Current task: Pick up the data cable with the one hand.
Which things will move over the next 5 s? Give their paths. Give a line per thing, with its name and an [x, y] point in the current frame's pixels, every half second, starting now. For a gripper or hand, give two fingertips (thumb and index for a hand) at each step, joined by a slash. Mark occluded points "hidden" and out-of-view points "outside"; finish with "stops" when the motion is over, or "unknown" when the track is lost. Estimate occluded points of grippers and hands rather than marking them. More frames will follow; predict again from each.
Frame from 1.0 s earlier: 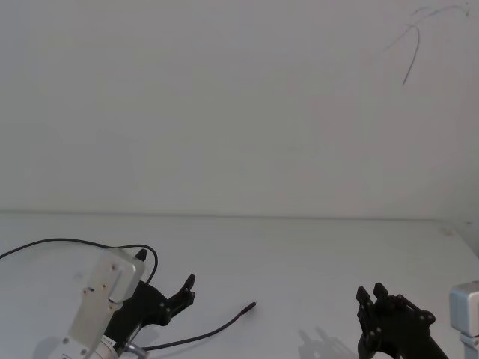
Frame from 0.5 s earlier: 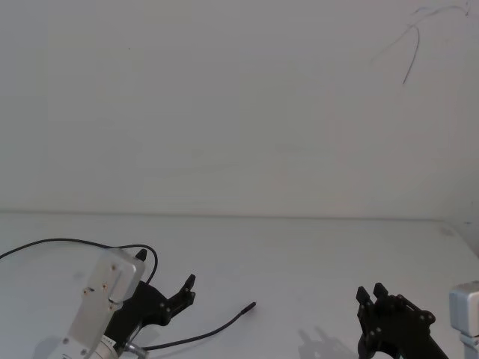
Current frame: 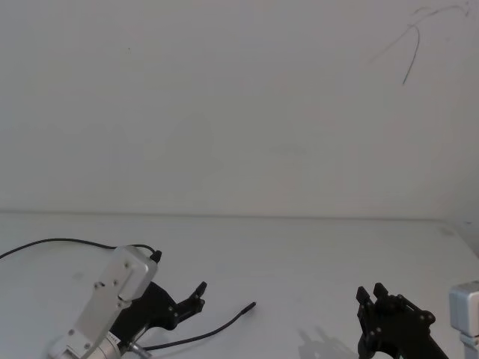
black data cable: [127, 292] [127, 292] [127, 292] [127, 292] [128, 292] [128, 291] [129, 290] [129, 291] [129, 299] [129, 307] [127, 313]
left gripper: [159, 252]/[204, 283] [180, 269]/[217, 312] [192, 308]/[215, 358] [181, 328]/[198, 358] [180, 325]/[195, 358] [184, 329]/[195, 354] [188, 334]/[195, 348] [189, 339]/[192, 345] [178, 349]/[179, 352] [166, 358]/[166, 358] outside
right robot hand: [362, 358]/[361, 288] [362, 358]/[361, 288] [362, 358]/[361, 288] [362, 358]/[361, 288] [362, 358]/[361, 288] [362, 358]/[361, 288] [362, 358]/[361, 288] [362, 358]/[361, 288] [362, 358]/[361, 288] [362, 358]/[361, 287] [338, 320]/[344, 250]

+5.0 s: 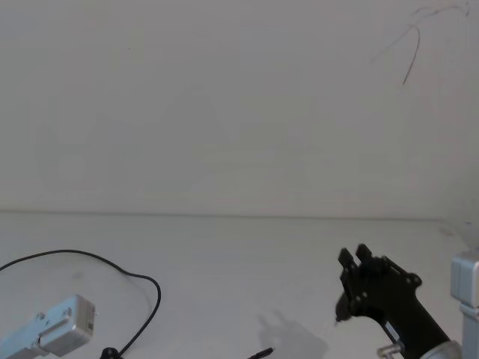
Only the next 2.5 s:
right robot hand: [338, 320]/[344, 250] [290, 301]/[304, 225] [280, 322]/[290, 243] [269, 343]/[277, 262] [274, 347]/[281, 267] [279, 352]/[286, 273]

